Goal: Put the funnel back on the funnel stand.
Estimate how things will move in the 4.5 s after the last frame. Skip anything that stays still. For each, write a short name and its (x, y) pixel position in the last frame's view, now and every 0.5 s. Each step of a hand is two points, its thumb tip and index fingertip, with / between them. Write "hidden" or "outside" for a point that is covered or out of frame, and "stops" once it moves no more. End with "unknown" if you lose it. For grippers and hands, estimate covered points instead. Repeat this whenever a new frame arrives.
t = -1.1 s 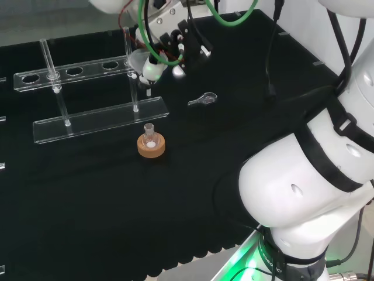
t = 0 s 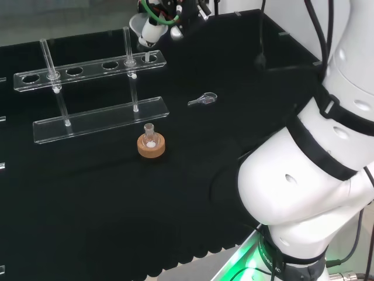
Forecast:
translucent plastic funnel: (146, 29) (149, 24) (154, 23) (149, 28) (149, 35) (149, 42) (147, 53) stops
robot hand: (142, 48)/(146, 27) (145, 42)/(150, 21) (148, 39)/(154, 20) (144, 43)/(149, 25) (144, 50)/(149, 32) (143, 55)/(148, 39) (141, 59)/(145, 47) (140, 57)/(146, 44) (146, 46)/(153, 32) (157, 43)/(166, 30)

